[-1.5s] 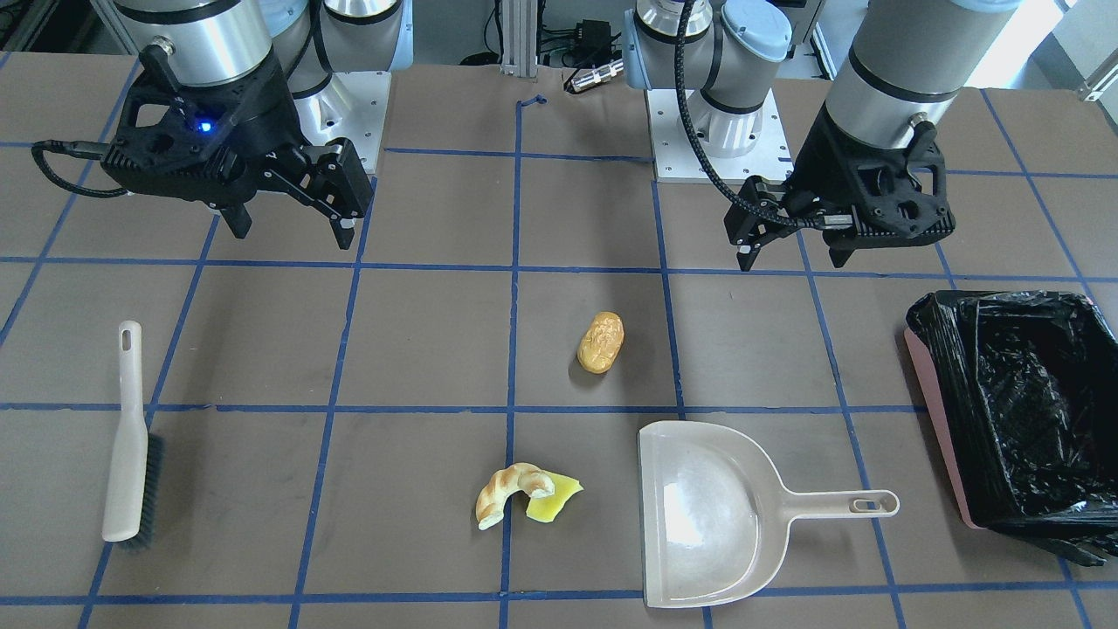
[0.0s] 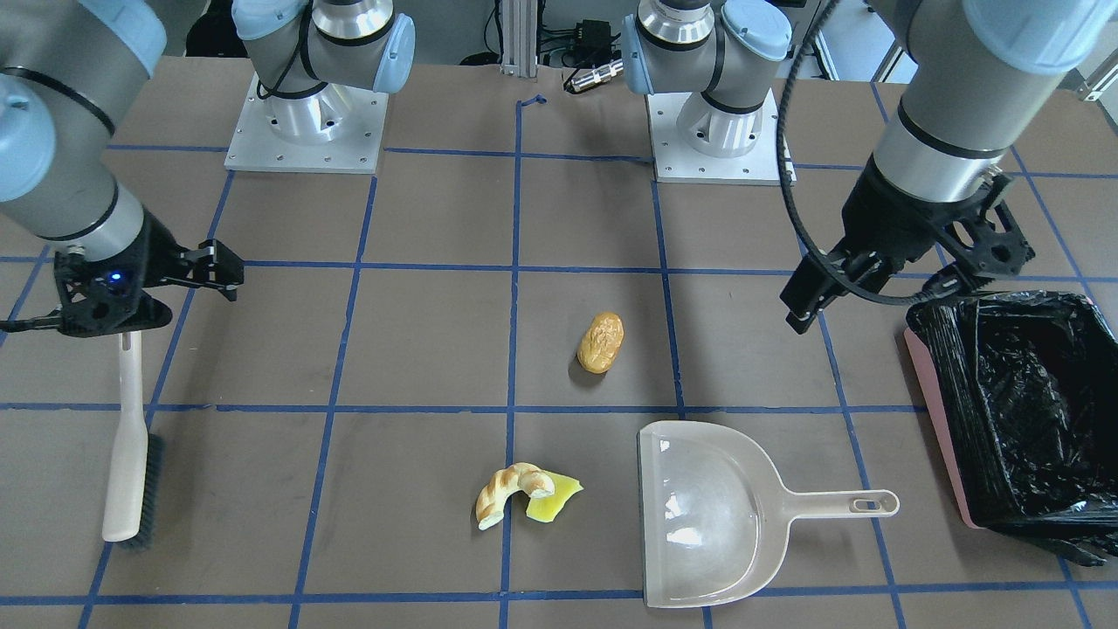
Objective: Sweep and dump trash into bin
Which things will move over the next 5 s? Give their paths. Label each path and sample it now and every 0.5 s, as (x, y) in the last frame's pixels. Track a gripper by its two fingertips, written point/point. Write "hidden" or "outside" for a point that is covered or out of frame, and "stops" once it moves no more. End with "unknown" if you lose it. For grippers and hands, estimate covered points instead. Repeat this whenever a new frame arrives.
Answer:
white hand brush: (129, 439) (129, 439) (129, 439) (129, 439) (151, 436) (212, 429) (274, 421) (340, 420) (419, 435) (499, 451) (557, 463)
curved croissant: (512, 491) (512, 491) (512, 491) (512, 491) (512, 491) (512, 491) (512, 491) (514, 491) (524, 490) (534, 489) (592, 496)
yellow sponge piece: (554, 498) (554, 498) (554, 498) (554, 498) (554, 498) (554, 498) (554, 498) (556, 498) (563, 496) (570, 495) (625, 508)
robot's left gripper: (858, 294)/(793, 325) (851, 312)/(841, 379) (822, 379)/(834, 452) (833, 427)/(853, 500) (831, 457)/(853, 528) (827, 466)/(851, 537) (823, 466)/(844, 534) (822, 480)/(834, 522) (824, 501)/(832, 527) (809, 500)/(815, 526) (804, 497)/(809, 523)
robot's right gripper: (234, 294)/(157, 304) (157, 316)/(83, 331) (162, 347)/(98, 361) (158, 351)/(108, 362) (150, 352)/(128, 357) (158, 336)/(138, 339) (279, 326)/(259, 323) (405, 328)/(387, 323) (510, 351)/(492, 346) (539, 357)/(521, 353) (562, 369)/(544, 366)

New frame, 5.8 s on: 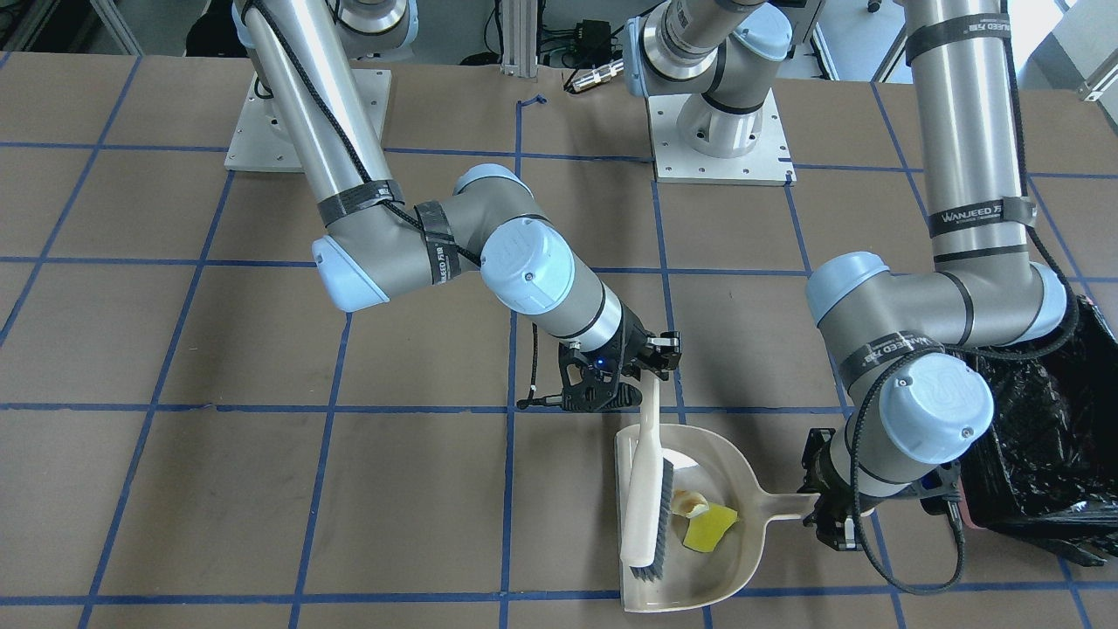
white hand brush: (646, 480) (604, 426) (562, 372) (534, 329) (570, 334) (606, 339) (589, 342) (569, 344) (550, 347) (422, 382) (276, 423)
white plastic dustpan: (715, 515) (713, 468) (712, 421) (711, 381) (714, 370) (716, 359) (708, 358) (699, 358) (690, 358) (771, 357) (868, 356)
brown potato: hidden hidden hidden (604, 344) (622, 350) (640, 356) (643, 371) (644, 387) (646, 403) (731, 401) (831, 396)
curved croissant: (680, 507) (675, 463) (670, 418) (667, 381) (674, 371) (681, 360) (674, 359) (666, 359) (658, 358) (735, 354) (826, 350)
yellow sponge piece: (709, 528) (709, 482) (709, 437) (710, 398) (714, 385) (718, 373) (708, 364) (698, 356) (688, 347) (769, 345) (866, 345)
robot's left gripper: (804, 497)/(810, 523) (809, 495)/(814, 521) (821, 450)/(823, 474) (797, 370)/(798, 392) (806, 345)/(807, 366) (797, 348)/(800, 369) (793, 351)/(796, 372) (785, 355)/(788, 376) (770, 351)/(773, 372) (785, 355)/(787, 377) (925, 369)/(928, 393)
robot's right gripper: (662, 371)/(644, 373) (605, 344)/(586, 342) (558, 277)/(540, 272) (580, 239)/(565, 231) (602, 236)/(587, 229) (638, 256)/(622, 253) (667, 267)/(651, 269) (629, 268)/(613, 268) (572, 256)/(556, 254) (474, 291)/(456, 287) (324, 346)/(304, 342)

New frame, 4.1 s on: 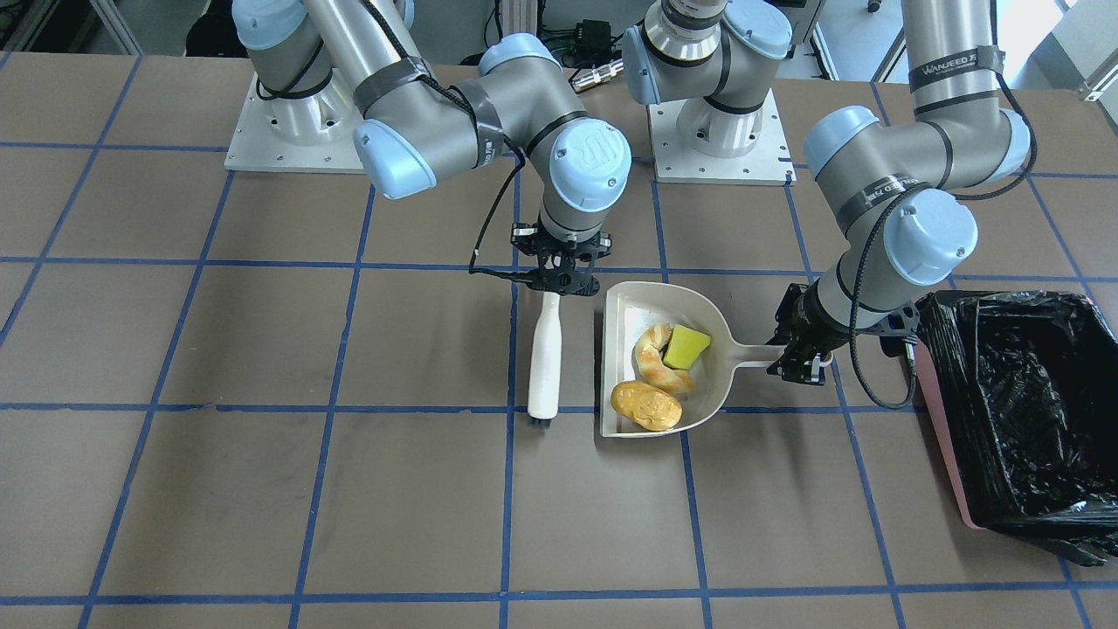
white hand brush: (547, 348) (401, 388) (255, 429) (135, 461) (126, 462) (117, 463) stops
white plastic dustpan: (688, 358) (785, 357) (882, 356) (972, 357) (1032, 369) (1091, 380) (1108, 411) (1104, 440) stops
brown potato: (646, 405) (746, 400) (845, 395) (938, 392) (1005, 395) (1071, 399) (1048, 400) (998, 399) stops
curved croissant: (657, 358) (748, 354) (840, 349) (928, 348) (1006, 356) (1083, 364) (1100, 383) (1083, 403) (1056, 408) (1046, 411) (1047, 412)
yellow sponge piece: (687, 346) (784, 345) (880, 345) (959, 344) hidden hidden hidden (1105, 407) (1080, 441) (1068, 456) (1067, 456)
robot's left gripper: (770, 351)/(772, 372) (796, 358)/(797, 380) (953, 370)/(956, 394) (1112, 366)/outside outside outside outside outside outside outside outside
robot's right gripper: (561, 259)/(544, 257) (457, 298)/(439, 293) (299, 352)/(279, 349) (176, 371)/(155, 369) (155, 375)/(134, 375) (150, 373)/(129, 373) (152, 374)/(131, 374) (158, 376)/(114, 376) (139, 370)/(59, 368) (99, 303)/(7, 299) (167, 264)/(77, 251)

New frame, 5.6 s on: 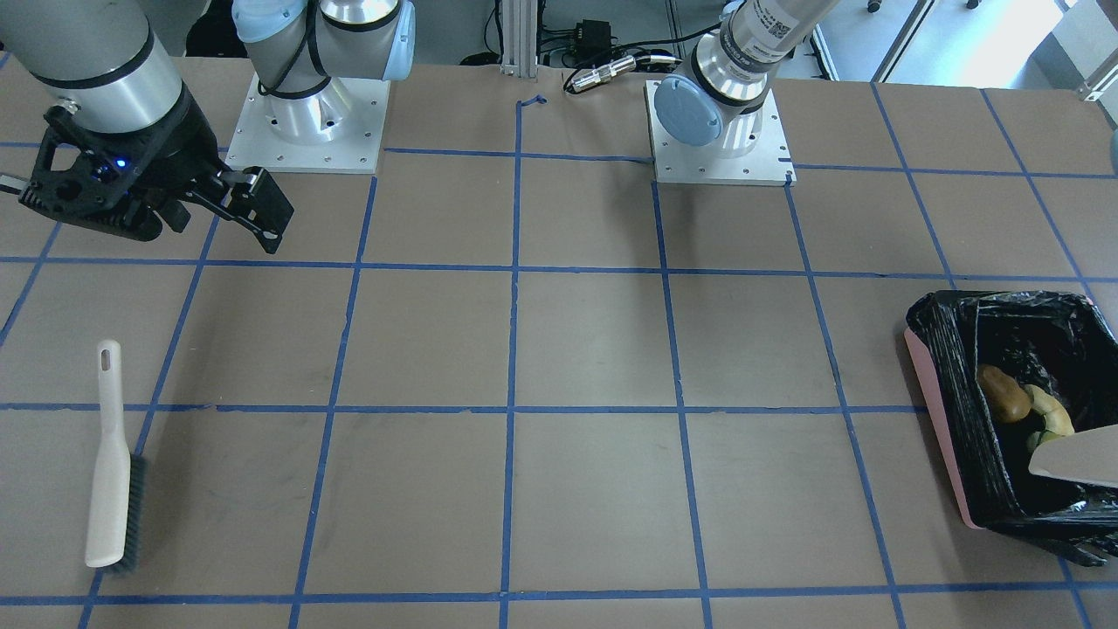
white plastic dustpan: (1101, 454) (1073, 458) (1045, 463) (977, 468) (863, 475) (770, 481) (753, 484) (735, 487) (729, 498) (727, 514) (727, 521)
robot's left gripper: outside outside outside (1092, 472)/(1088, 495) (950, 462)/(957, 488) (870, 450)/(879, 476) (828, 456)/(838, 481) (821, 466)/(827, 490) (825, 480)/(832, 505) (817, 493)/(823, 518) (816, 502)/(822, 528)

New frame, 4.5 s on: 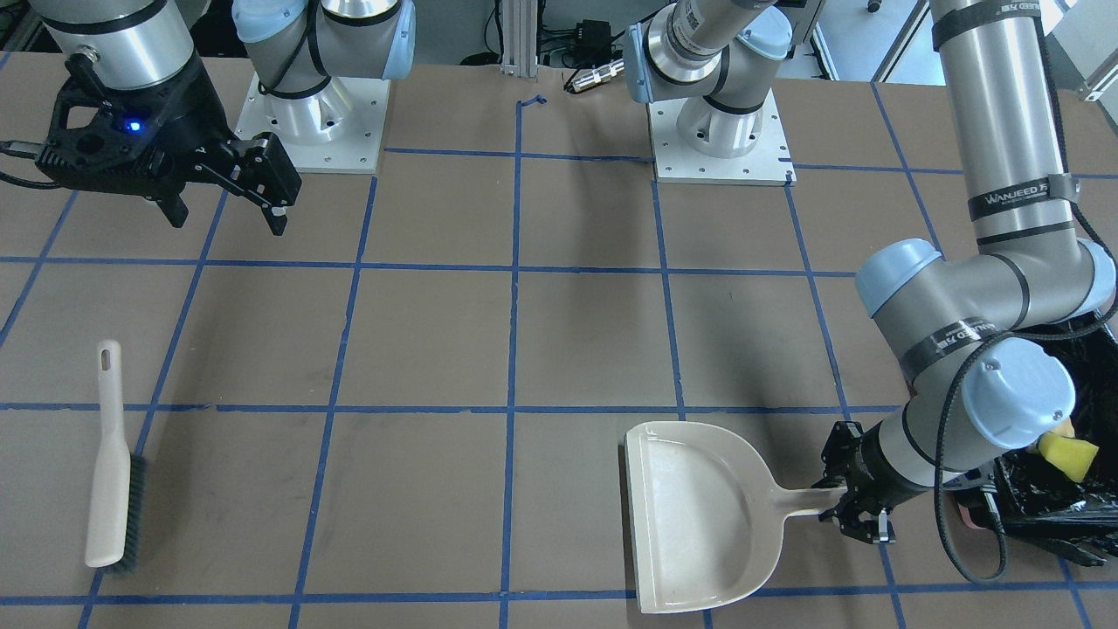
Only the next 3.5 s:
robot's left gripper: (817, 493)/(824, 518) (816, 502)/(822, 527) (821, 517)/(828, 543) (813, 495)/(821, 521) (818, 491)/(826, 516) (828, 474)/(840, 512) (827, 447)/(818, 480) (895, 381)/(830, 411)

